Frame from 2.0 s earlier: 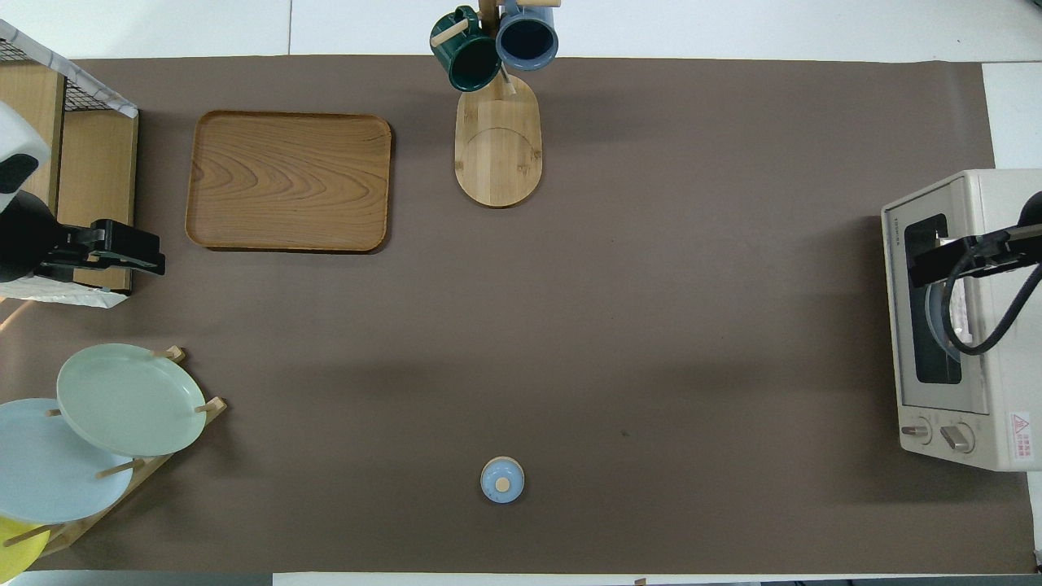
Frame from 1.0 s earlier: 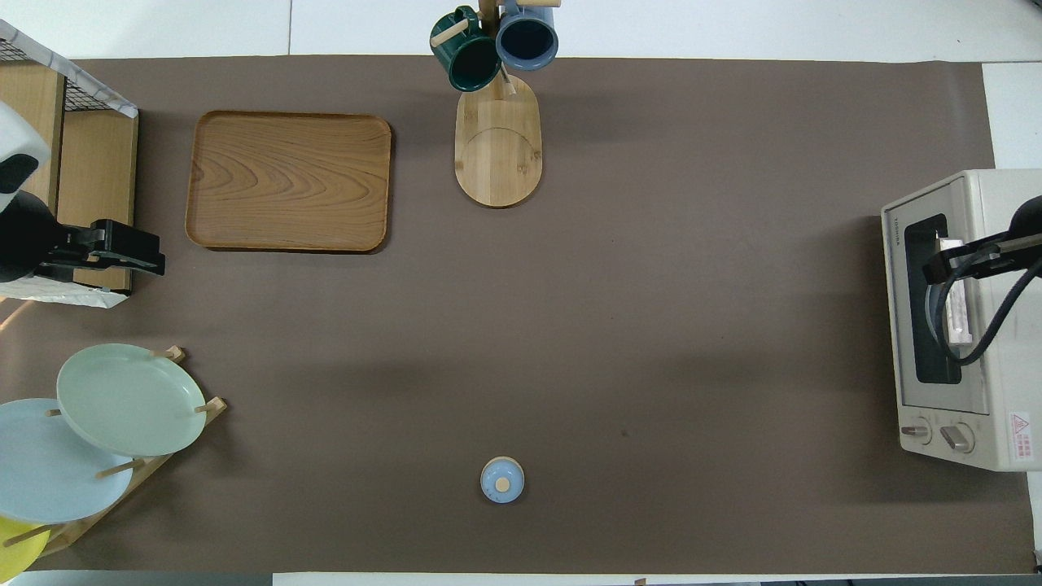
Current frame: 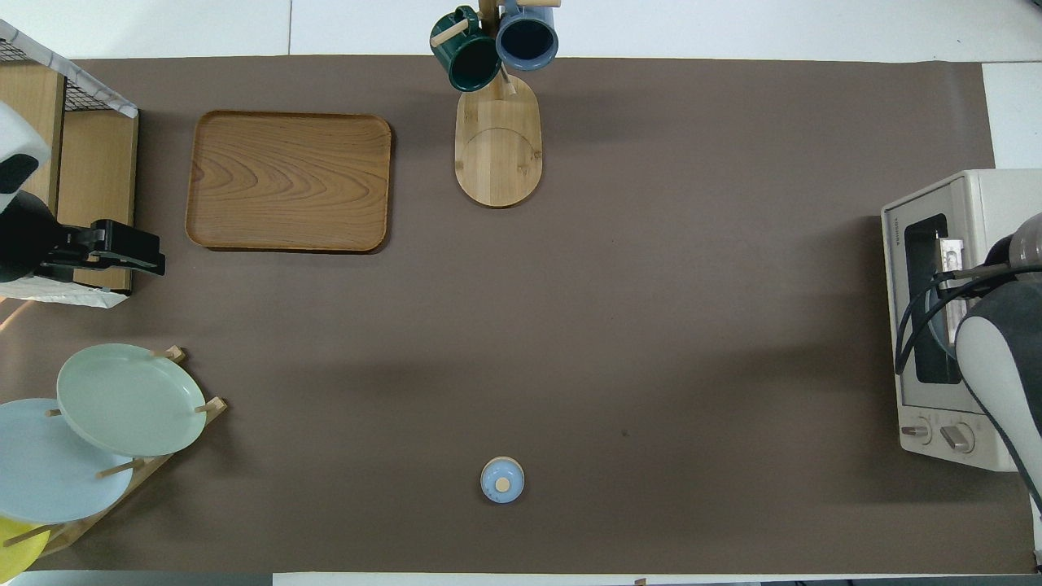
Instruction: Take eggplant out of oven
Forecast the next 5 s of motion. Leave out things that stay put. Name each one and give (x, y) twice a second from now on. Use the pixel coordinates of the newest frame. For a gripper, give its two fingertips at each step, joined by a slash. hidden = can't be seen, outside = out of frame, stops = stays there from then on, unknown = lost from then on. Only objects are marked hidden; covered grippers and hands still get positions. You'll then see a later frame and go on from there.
toaster oven door: (936, 296) (936, 296) (917, 298) (869, 302) (848, 306) stops
light blue plate: (980, 308) (980, 308) hidden (980, 308) (980, 308) (980, 308) hidden hidden (917, 303) (892, 294) (679, 298)
robot's right gripper: (965, 290)/(965, 290) (967, 293)/(966, 293) (936, 293)/(935, 293) (812, 290)/(811, 290) (787, 294)/(786, 294) (781, 287)/(779, 288) (829, 296)/(799, 302) (878, 311)/(847, 318) (866, 314)/(839, 320) (846, 316)/(843, 317) (616, 319)/(614, 319)

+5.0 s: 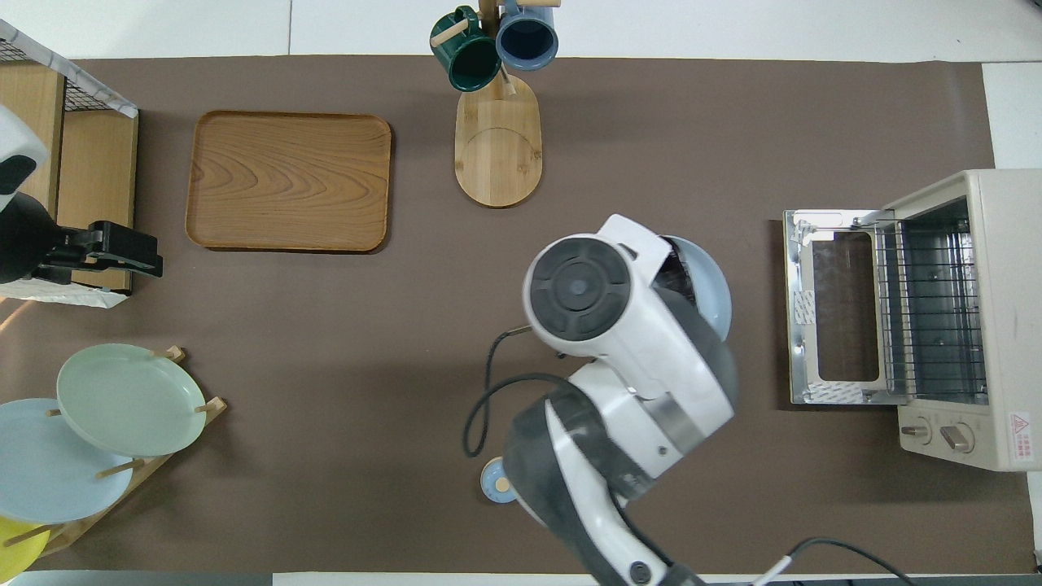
toaster oven door: (843, 306) (843, 306) (843, 306) (843, 306) (843, 306) (843, 306) (843, 306) (850, 304) (899, 300) (933, 296) (935, 296)
light blue plate: (669, 298) (524, 318) (509, 310) (506, 313) (506, 313) (506, 313) (506, 313) (506, 312) (510, 309) stops
dark purple eggplant: (679, 298) (553, 317) (524, 310) (497, 311) (497, 311) (497, 311) (497, 311) hidden hidden (430, 265) (299, 196)
robot's left gripper: (151, 265)/(65, 272) (137, 263)/(51, 273) (135, 262)/(49, 272) (138, 258)/(52, 268) (294, 265)/(220, 271) (471, 290)/(407, 288) (522, 313)/(465, 308) (530, 328)/(478, 322) (506, 318)/(489, 316) (457, 273)/(439, 274) (322, 203)/(304, 206)
robot's right gripper: (605, 321)/(603, 322) (464, 326)/(463, 327) (451, 315)/(438, 317) (592, 279)/(571, 283) (747, 315)/(746, 315) (765, 313)/(765, 313) (781, 310)/(780, 310) (802, 296)/(801, 296) (921, 286)/(921, 287) (949, 301)/(949, 301) (974, 309)/(945, 322)

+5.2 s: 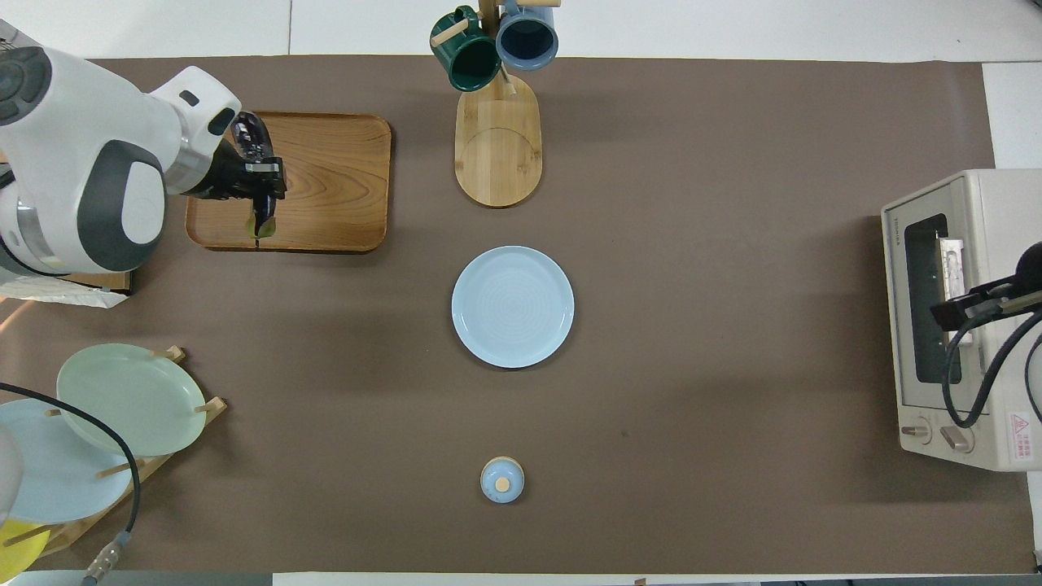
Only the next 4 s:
dark purple eggplant: (257, 174) (251, 152) (275, 166) (278, 171) stops
robot's left gripper: (278, 189)/(260, 192) (269, 162)/(252, 164) (290, 176)/(274, 177) (293, 177)/(262, 179) (240, 150)/(177, 156) (135, 188)/(52, 197) (129, 279)/(42, 289) (115, 281)/(25, 292) unknown
robot's right gripper: (993, 294)/(943, 313) (990, 277)/(906, 297) (978, 260)/(895, 280) (992, 262)/(907, 277) stops

